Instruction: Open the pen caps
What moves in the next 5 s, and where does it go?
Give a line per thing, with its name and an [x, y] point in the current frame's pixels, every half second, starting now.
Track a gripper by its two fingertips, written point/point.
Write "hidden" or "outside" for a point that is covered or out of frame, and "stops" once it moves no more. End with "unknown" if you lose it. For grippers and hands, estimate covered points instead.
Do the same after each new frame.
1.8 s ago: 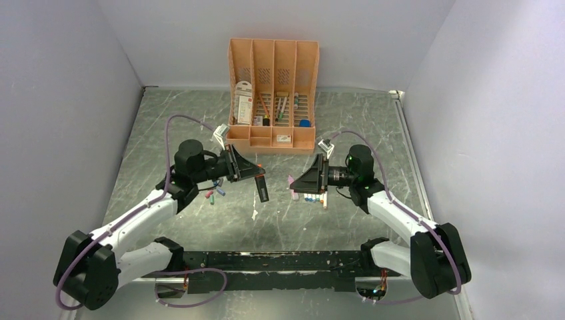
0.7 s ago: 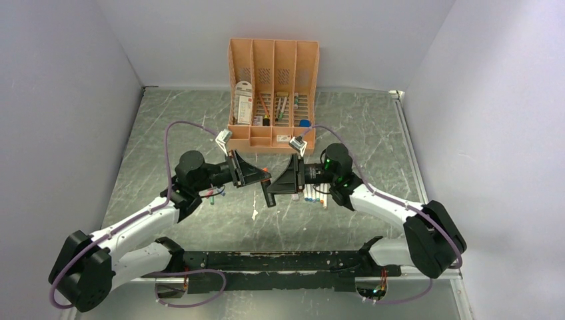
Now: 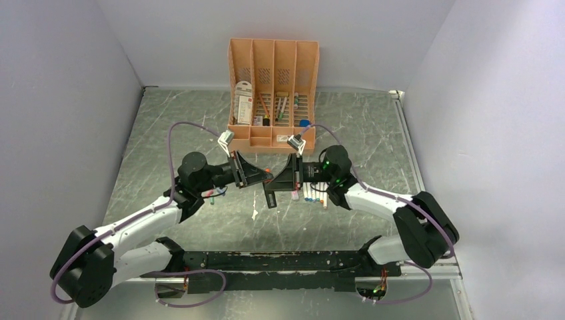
black highlighter with orange tip: [270, 194] [273, 211] [276, 226] [274, 199] [281, 193] [289, 187] stops
orange highlighter cap: [267, 176] [257, 152] [248, 132] [241, 150] [239, 156] [237, 163] [237, 166] [234, 177] [231, 186] [230, 193] [229, 194]
robot's left gripper: [272, 175]/[273, 175] [273, 170]/[273, 170] [252, 132]/[254, 132] [245, 151]/[247, 150] [241, 161]/[243, 161] [241, 164]/[242, 164] [241, 167]/[243, 166] [238, 175]/[240, 174] [232, 188]/[235, 187] [232, 194]/[234, 193] [229, 195]/[235, 193]
robot's right gripper: [264, 188]/[264, 189] [265, 186]/[265, 186] [270, 223]/[270, 224] [269, 196]/[271, 196] [279, 193]/[282, 193] [285, 185]/[289, 184] [287, 185]/[295, 184] [287, 172]/[299, 171] [290, 180]/[303, 179] [290, 184]/[303, 183] [289, 186]/[303, 184]

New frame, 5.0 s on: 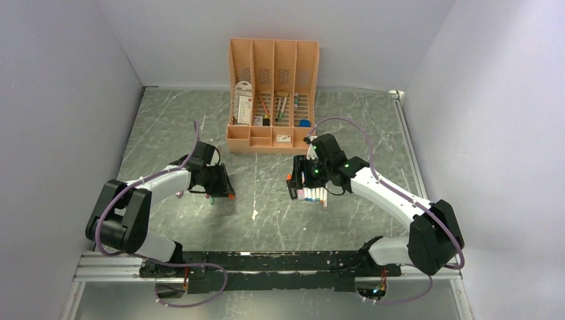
robot's left gripper: [229, 195]/[235, 193] [226, 192]/[234, 190] [223, 173]/[232, 171] [216, 172]/[231, 168] [210, 171]/[233, 165] [207, 169]/[230, 163] [207, 170]/[230, 164] [207, 170]/[230, 164] [207, 171]/[230, 165] [207, 171]/[230, 165] [214, 170]/[235, 164]
robot's right gripper: [289, 186]/[303, 184] [289, 188]/[303, 187] [288, 187]/[304, 186] [289, 187]/[307, 185] [289, 189]/[311, 186] [296, 193]/[318, 191] [298, 196]/[320, 194] [298, 195]/[320, 193] [297, 195]/[320, 193] [297, 193]/[319, 192] [299, 187]/[323, 184]

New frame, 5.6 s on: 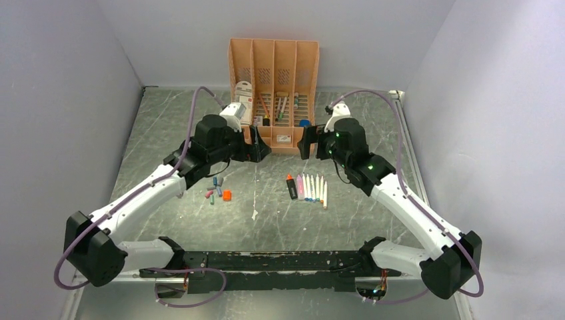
robot's left gripper: [249, 146]/[270, 149] [210, 134]/[236, 139] [169, 158]/[194, 155] [175, 159]/[199, 158] [177, 155]/[200, 155] stops
robot's right gripper: [299, 143]/[326, 139] [315, 133]/[344, 130] [325, 150]/[354, 149] [330, 154]/[358, 155] [343, 152]/[369, 159] [349, 156]/[374, 161] stops

